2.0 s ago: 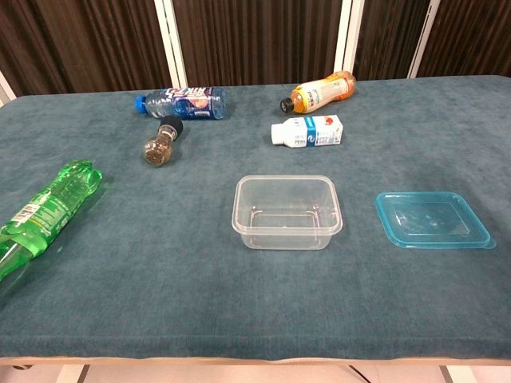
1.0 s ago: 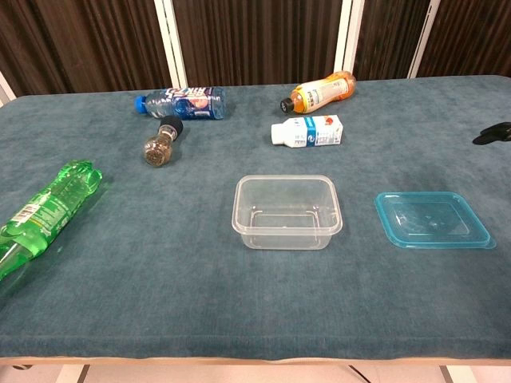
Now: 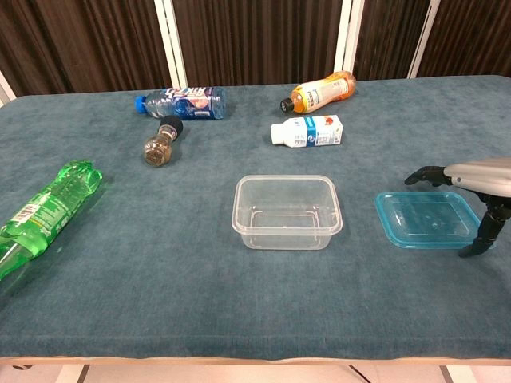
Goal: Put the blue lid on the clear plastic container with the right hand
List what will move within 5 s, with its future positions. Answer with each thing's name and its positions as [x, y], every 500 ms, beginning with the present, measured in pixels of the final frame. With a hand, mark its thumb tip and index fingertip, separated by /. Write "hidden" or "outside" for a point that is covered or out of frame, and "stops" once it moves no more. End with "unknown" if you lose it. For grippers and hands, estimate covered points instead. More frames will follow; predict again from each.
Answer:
blue plastic lid: [433, 220] [433, 219] [435, 215] [434, 179] [369, 176] [312, 187] [286, 188] [280, 198] [284, 199] stops
white robot hand with black fingers: [460, 255]/[406, 182] [453, 255]/[399, 185] [452, 251]/[404, 183] [452, 223]/[406, 143] [387, 220]/[343, 139] [330, 230]/[289, 149] [300, 231]/[265, 152] [291, 238]/[260, 161] [295, 237]/[264, 155] [301, 236]/[269, 153] [305, 228]/[267, 141]

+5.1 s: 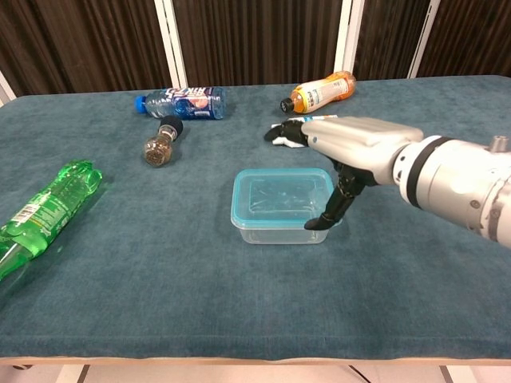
white robot hand with black fingers: [306, 227]/[266, 138] [278, 202]/[246, 131] [279, 215]/[250, 157] [283, 205]/[256, 168] [287, 196]/[258, 167] [279, 214]/[247, 150] [257, 218]/[227, 163] [255, 201]/[226, 169] [260, 184]/[229, 172] [267, 180]/[231, 175] [271, 188]/[235, 173]

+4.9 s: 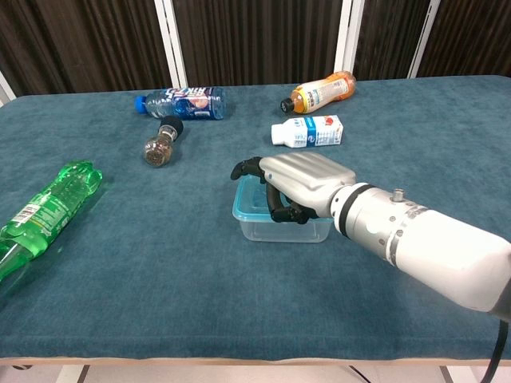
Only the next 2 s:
white robot hand with black fingers: [270, 181]/[233, 178] [275, 216]/[244, 152] [343, 172]/[307, 98] [509, 176]/[506, 99] outside

